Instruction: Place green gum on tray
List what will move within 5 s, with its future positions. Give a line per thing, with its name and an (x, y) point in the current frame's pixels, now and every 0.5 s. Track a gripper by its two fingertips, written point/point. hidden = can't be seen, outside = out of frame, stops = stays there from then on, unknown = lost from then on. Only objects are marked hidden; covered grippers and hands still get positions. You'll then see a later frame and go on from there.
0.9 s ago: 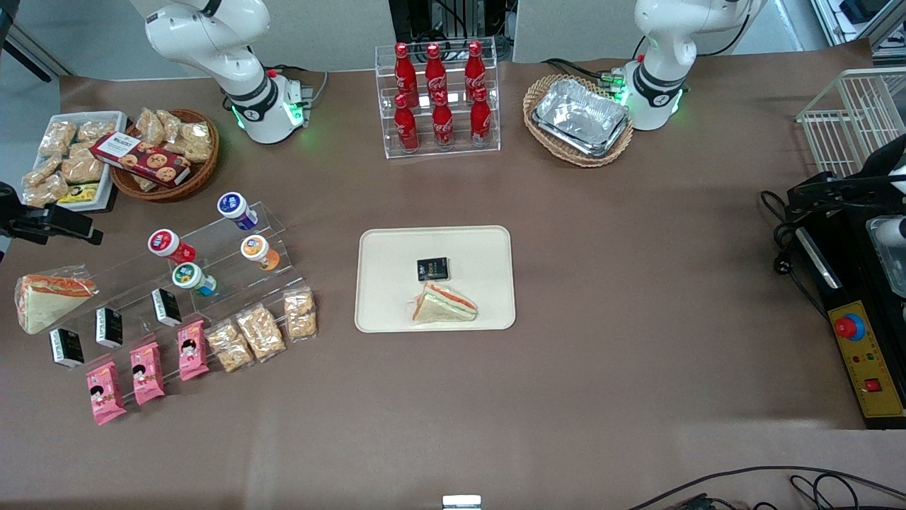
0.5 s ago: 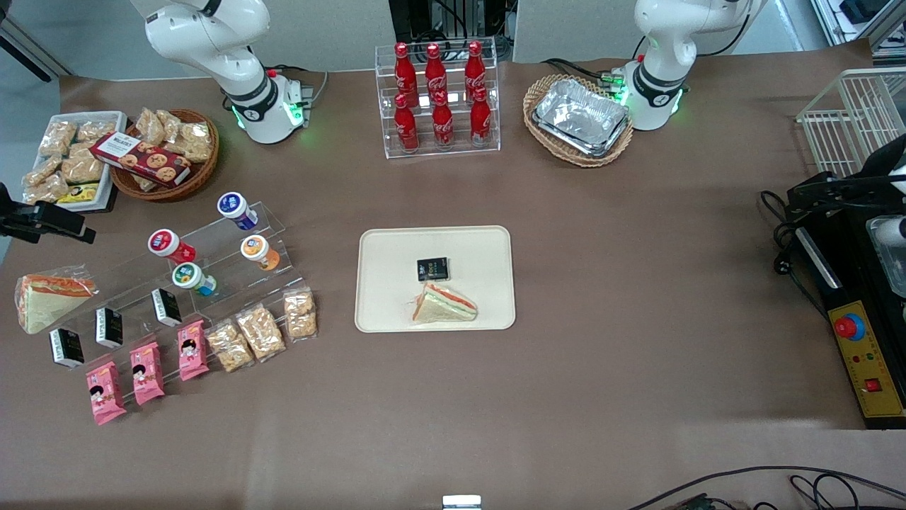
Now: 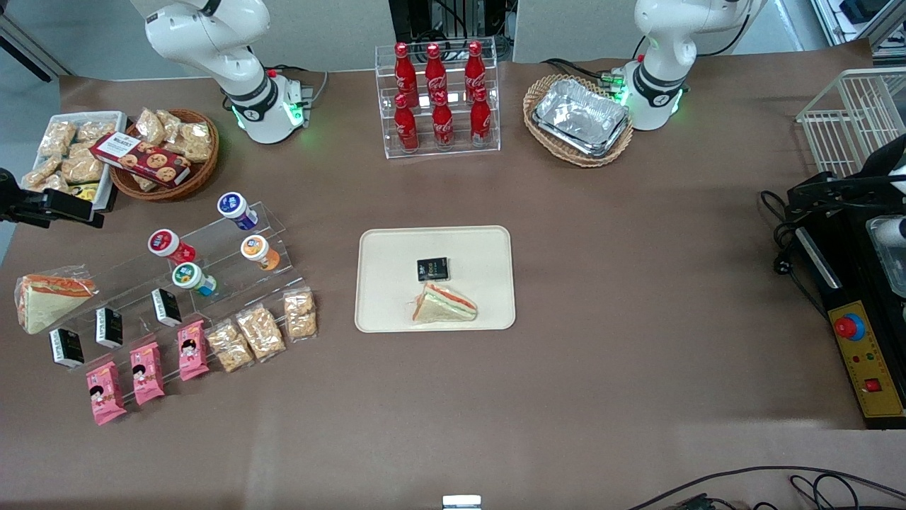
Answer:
green-lidded gum bottle: (194, 279) (194, 279) (194, 279) (194, 279) (194, 279) (194, 279) (194, 279) (184, 277) (163, 254) (204, 227) (304, 240)
gripper: (55, 223)/(103, 222) (76, 233)/(120, 231) (112, 253)/(158, 248) (134, 273)/(178, 260) (155, 286)/(193, 271) (169, 285)/(205, 270) (184, 280)/(210, 270) (175, 280)/(197, 270) (137, 251)/(160, 240) (200, 211)/(228, 207) (332, 232)/(358, 233)

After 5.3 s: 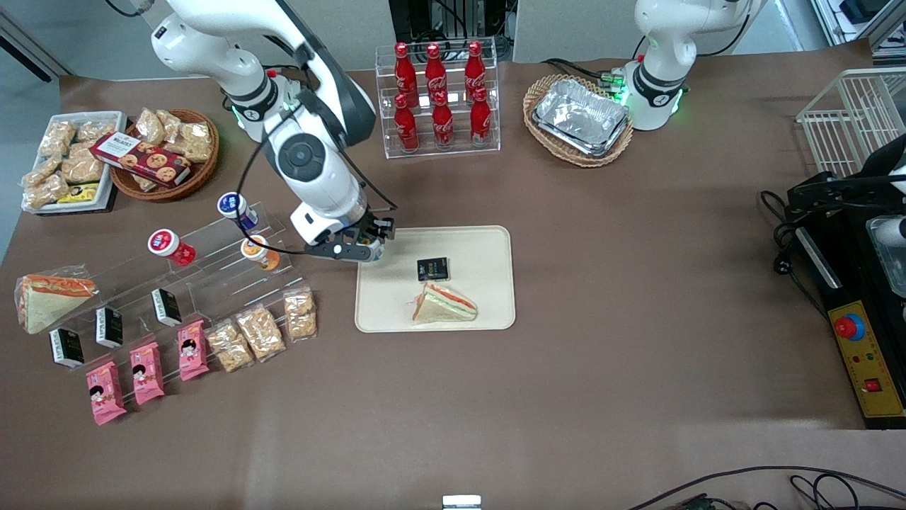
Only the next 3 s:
gripper: (362, 238)/(385, 239) (369, 254)/(390, 256) (363, 254)/(397, 257) (360, 257)/(396, 259) (319, 257)/(358, 255) (232, 243)/(273, 243) (124, 223)/(169, 227)

